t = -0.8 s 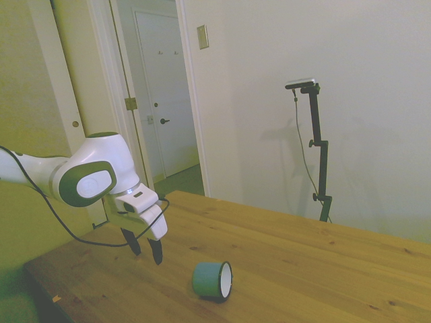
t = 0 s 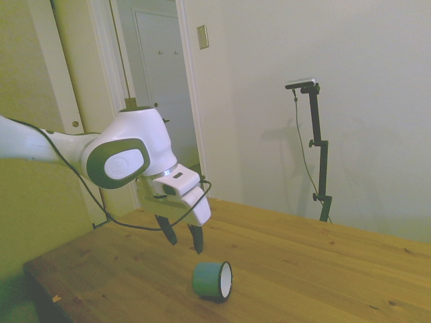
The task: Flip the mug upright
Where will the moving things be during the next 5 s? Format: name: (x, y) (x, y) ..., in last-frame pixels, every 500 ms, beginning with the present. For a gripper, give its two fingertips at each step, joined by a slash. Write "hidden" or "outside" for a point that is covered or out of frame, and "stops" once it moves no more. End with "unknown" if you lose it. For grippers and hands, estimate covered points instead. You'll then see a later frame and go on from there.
teal enamel mug: (212, 281) (212, 281) (212, 281) (212, 281) (212, 281) (212, 281) (212, 281) (212, 281) (208, 280) (204, 278) (204, 272)
gripper: (202, 250)/(179, 242) (223, 255)/(197, 248) (236, 264)/(206, 253) (234, 266)/(204, 253) (239, 270)/(210, 253) (224, 272)/(200, 252) (213, 274)/(192, 252) (207, 273)/(187, 251) (204, 271)/(188, 253) (202, 267)/(193, 258) (198, 261)/(197, 261)

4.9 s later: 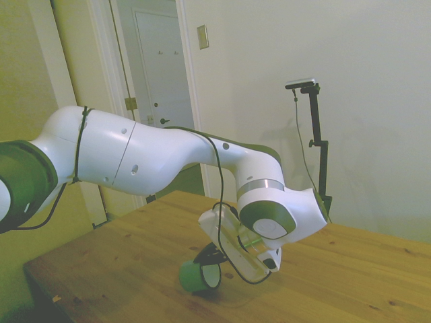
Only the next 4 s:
teal enamel mug: (200, 276) (218, 257) (236, 239) (264, 249) (275, 264) (273, 269) (272, 273) stops
gripper: (199, 263)/(197, 261) (198, 229)/(198, 229) (222, 219)/(222, 219) (252, 235)/(252, 235) (258, 251)/(258, 251) (259, 256)/(259, 256) (257, 262)/(257, 262) (256, 262)/(256, 262) (263, 254)/(251, 251)

